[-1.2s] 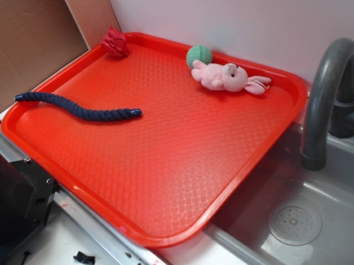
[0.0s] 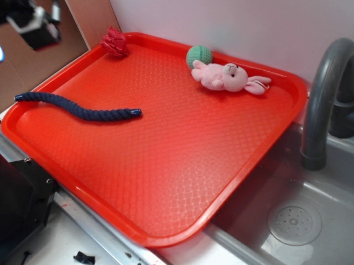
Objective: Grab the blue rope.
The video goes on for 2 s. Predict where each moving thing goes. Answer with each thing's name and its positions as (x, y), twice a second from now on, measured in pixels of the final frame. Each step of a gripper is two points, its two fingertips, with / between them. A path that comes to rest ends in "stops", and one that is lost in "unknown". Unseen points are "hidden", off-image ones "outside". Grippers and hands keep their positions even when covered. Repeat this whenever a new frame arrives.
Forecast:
blue rope: (79, 110) (79, 110) (79, 110) (80, 114) (82, 117)
robot's right gripper: outside/(47, 42) (35, 102)/(72, 79) (55, 122)/(83, 97) (61, 124)/(82, 105) (68, 118)/(81, 109)

